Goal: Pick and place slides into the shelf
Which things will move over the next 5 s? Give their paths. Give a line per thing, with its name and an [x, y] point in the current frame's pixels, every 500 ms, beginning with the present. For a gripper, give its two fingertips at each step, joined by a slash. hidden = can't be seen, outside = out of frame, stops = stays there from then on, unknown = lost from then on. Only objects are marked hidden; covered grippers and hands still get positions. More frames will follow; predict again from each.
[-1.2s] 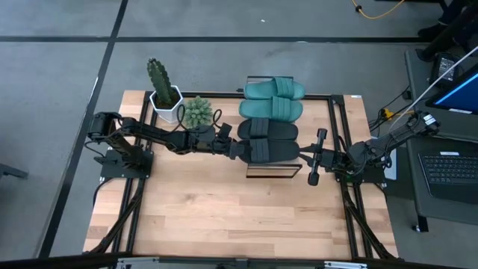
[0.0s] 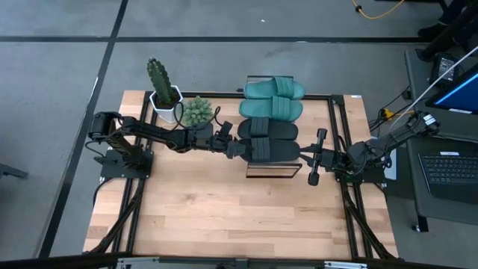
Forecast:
robot's left gripper: [253, 147]/[254, 149] [253, 150]/[253, 152] [252, 146]/[253, 147] [253, 147]/[255, 149] [252, 144]/[255, 147] [252, 142]/[254, 145] [249, 138]/[250, 143] [239, 137]/[240, 145] [237, 131]/[238, 138] [204, 120]/[205, 127] [192, 124]/[194, 131]
robot's right gripper: [291, 152]/[291, 150] [291, 152]/[291, 150] [291, 152]/[291, 150] [291, 152]/[291, 150] [291, 152]/[291, 151] [291, 153]/[291, 151] [291, 153]/[291, 151] [290, 153]/[291, 151] [291, 152]/[292, 150] [304, 149]/[304, 148] [309, 149]/[309, 148]

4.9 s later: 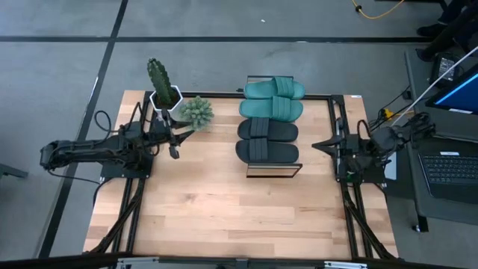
robot's right gripper: [312, 146]/[312, 145] [304, 160]/[304, 160] [301, 164]/[301, 164] [299, 166]/[299, 166] [299, 166]/[299, 165] [300, 166]/[300, 165] [304, 168]/[304, 166] [301, 163]/[301, 162] stops

